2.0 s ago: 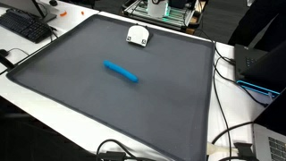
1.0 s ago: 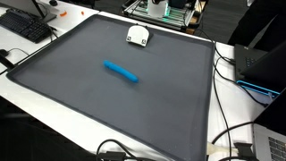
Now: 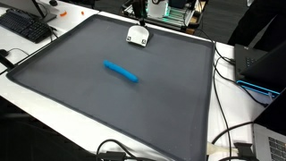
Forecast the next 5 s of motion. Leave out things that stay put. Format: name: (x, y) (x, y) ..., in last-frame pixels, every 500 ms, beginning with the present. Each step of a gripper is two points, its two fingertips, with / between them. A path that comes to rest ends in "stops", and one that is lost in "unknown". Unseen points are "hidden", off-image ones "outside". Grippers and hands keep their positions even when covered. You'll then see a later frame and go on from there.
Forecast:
white dough scraper: (138, 35) (138, 35) (138, 35) (138, 35) (138, 35) (138, 35) (137, 35) (136, 36) (135, 36) (136, 34) (140, 25)
gripper: (145, 18)/(143, 26) (146, 21)/(142, 29) (145, 24)/(142, 31) (142, 28)/(139, 34) (140, 30)/(137, 37) (139, 32)/(136, 38) (138, 34)/(135, 40) (138, 38)/(136, 40) (138, 39)/(138, 40) (137, 38)/(136, 38) (142, 28)/(142, 29)

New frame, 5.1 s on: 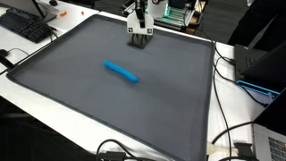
white dough scraper: (140, 23) (145, 20) (146, 29) (145, 32) (145, 34) (143, 45) (139, 56) (133, 65) (129, 70) (128, 73) (127, 75)
gripper: (143, 27)/(143, 27) (149, 24)/(149, 24) (149, 31)/(150, 32) (149, 33)/(149, 34) (149, 34)/(150, 34) (147, 42)/(148, 42) (141, 54)/(142, 55) (135, 62)/(136, 63) (132, 67)/(132, 67) (131, 70)/(132, 70) (131, 72)/(131, 72)

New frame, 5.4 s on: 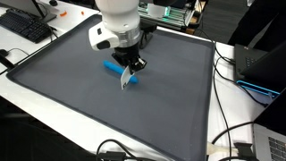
white dough scraper: (126, 77) (127, 77) (131, 75) (139, 74) (132, 67) (125, 63) (123, 65) (123, 66) (123, 68) (123, 70) (123, 71)
gripper: (130, 73)/(131, 73) (131, 73)/(132, 73) (134, 71)/(135, 71) (143, 70)/(144, 70) (135, 64)/(136, 64) (127, 60)/(128, 60) (126, 62)/(127, 62) (126, 64)/(126, 64) (125, 66)/(126, 66) stops

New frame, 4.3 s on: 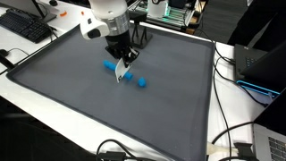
white dough scraper: (123, 69) (123, 70) (122, 71) (123, 71) (127, 70) (127, 69) (123, 65) (117, 62) (115, 61) (116, 63) (117, 65)
gripper: (125, 66)/(126, 66) (126, 67)/(126, 67) (126, 68)/(126, 68) (127, 67)/(128, 68) (131, 67)/(132, 67) (130, 67)/(131, 67) (126, 62)/(127, 62) (120, 59)/(121, 60) (117, 59)/(118, 59) (119, 60)/(119, 60) (120, 62)/(121, 62)

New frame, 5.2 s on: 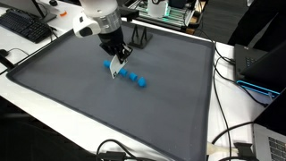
white dough scraper: (118, 65) (118, 67) (119, 67) (120, 67) (120, 67) (119, 64) (112, 60) (110, 60) (110, 61) (111, 63) (111, 64)
gripper: (120, 62)/(121, 63) (121, 64)/(122, 64) (122, 64)/(123, 64) (123, 64)/(124, 65) (124, 64)/(124, 65) (122, 62)/(122, 62) (115, 57)/(116, 58) (112, 57)/(113, 57) (113, 59)/(114, 59) (113, 60)/(114, 60) (114, 61)/(114, 61)

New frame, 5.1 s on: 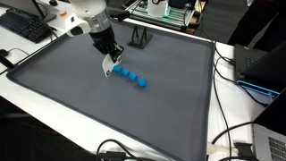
white dough scraper: (111, 64) (112, 64) (112, 64) (115, 62) (115, 60) (115, 50) (119, 36) (128, 30) (136, 32) stops
gripper: (114, 61)/(114, 61) (114, 62)/(115, 62) (115, 62)/(115, 62) (118, 60)/(119, 61) (118, 59)/(119, 59) (117, 50)/(118, 50) (122, 36)/(122, 37) (132, 32)/(132, 33) (140, 34)/(140, 34) stops

